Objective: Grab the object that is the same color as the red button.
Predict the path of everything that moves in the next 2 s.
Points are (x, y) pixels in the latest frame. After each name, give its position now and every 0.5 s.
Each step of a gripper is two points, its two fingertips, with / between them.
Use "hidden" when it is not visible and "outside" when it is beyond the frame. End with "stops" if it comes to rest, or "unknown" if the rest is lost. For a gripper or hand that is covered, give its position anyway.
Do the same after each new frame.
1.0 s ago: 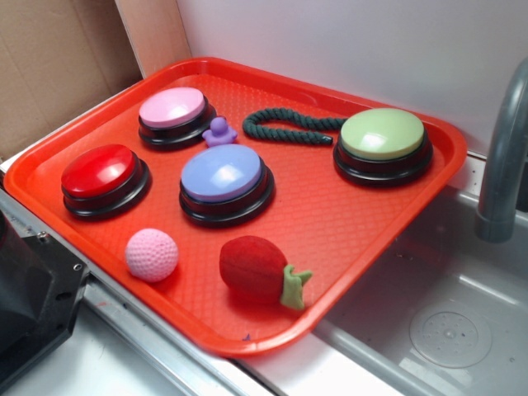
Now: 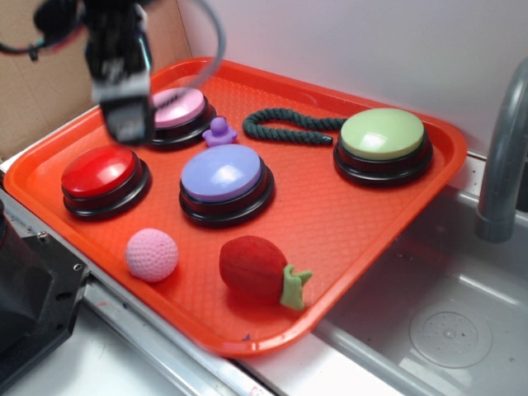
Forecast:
red plush strawberry: (262, 271) (262, 271) (261, 271) (222, 213) (182, 155)
robot's right gripper: (147, 84)/(148, 134) (211, 184)/(186, 249) (255, 251)/(230, 320) (289, 275)/(275, 329) (211, 212)/(211, 251)

